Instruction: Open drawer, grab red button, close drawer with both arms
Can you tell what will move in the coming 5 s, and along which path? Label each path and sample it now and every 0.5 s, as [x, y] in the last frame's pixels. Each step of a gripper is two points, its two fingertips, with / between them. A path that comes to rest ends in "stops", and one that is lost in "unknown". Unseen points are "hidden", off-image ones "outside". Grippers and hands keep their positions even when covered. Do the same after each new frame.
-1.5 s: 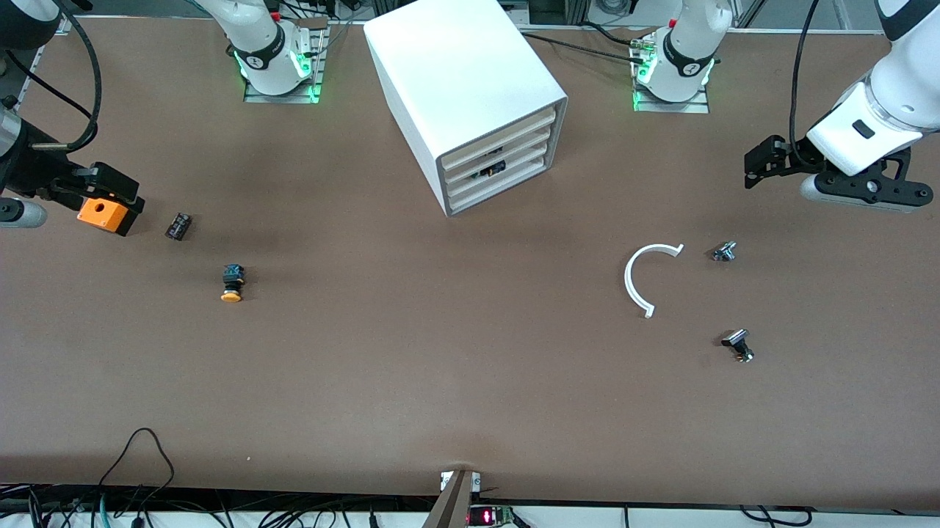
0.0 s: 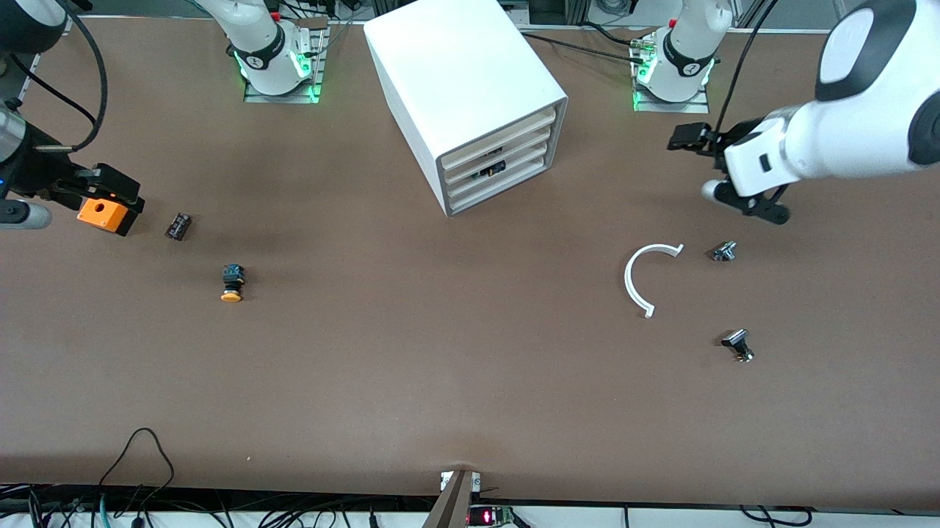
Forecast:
white drawer: [476, 97] [476, 97] [476, 97] [476, 97] [476, 97] [476, 97] [492, 132] [509, 167] stops
red push button: hidden hidden hidden hidden hidden hidden [505, 180] [518, 207] stops
robot's left gripper: [671, 144]/[713, 162] [606, 163]/[630, 188] [547, 161]/[559, 185] [522, 146]/[527, 161] [517, 141]/[521, 154] [516, 143]/[517, 148] [533, 169]/[534, 173] [554, 209]/[555, 213] [558, 214]/[560, 226] [589, 204]/[603, 227] [632, 211]/[665, 229]
robot's right gripper: [82, 206]/[139, 209] [136, 222]/[191, 221] [177, 227]/[230, 232] [211, 238]/[262, 246] [268, 249]/[316, 262] [307, 250]/[353, 268] [341, 243]/[384, 267] [411, 236]/[445, 267] [480, 212]/[508, 245] [514, 199]/[538, 233] [521, 193]/[544, 226]

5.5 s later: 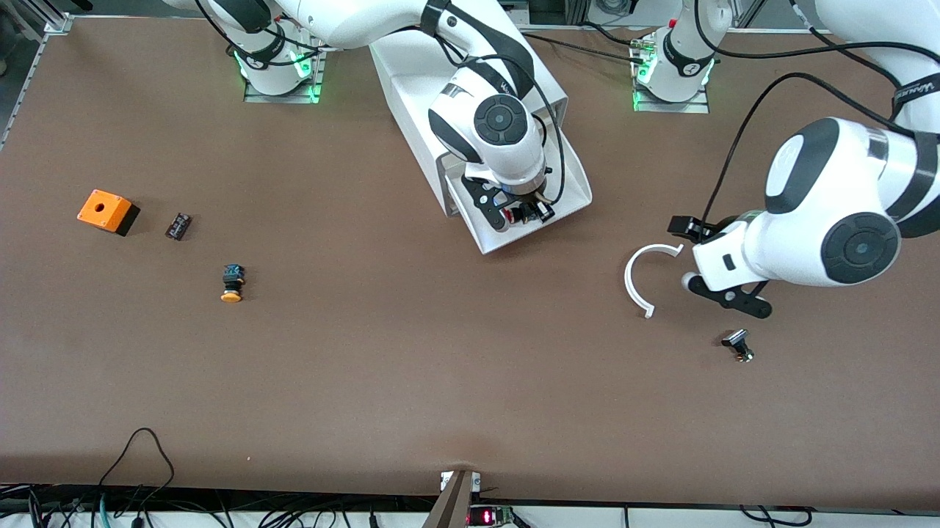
white drawer: [511, 172] [511, 172] [511, 172] [511, 172] [511, 172] [506, 160] [495, 140] [483, 114] [478, 101] stops
red push button: [520, 211] [520, 211] [515, 213] [460, 237] [370, 273] [305, 293] [276, 294] [270, 291] stops
robot's left gripper: [676, 230]/[723, 248] [682, 248]/[731, 258] [668, 255]/[718, 258] [637, 276]/[685, 274] [564, 273]/[605, 262] [534, 245]/[571, 230] [511, 212]/[548, 200] [496, 189]/[534, 178] [489, 177]/[525, 166] [487, 174]/[524, 162] [523, 205]/[564, 193]
robot's right gripper: [527, 194]/[542, 215] [530, 198]/[540, 212] [530, 197]/[540, 211] [475, 219]/[490, 231] [361, 255]/[380, 261] [297, 274]/[316, 275] [260, 283]/[277, 281] [259, 279]/[275, 275] [245, 282]/[277, 275] [208, 288]/[250, 279] [154, 265]/[206, 255]

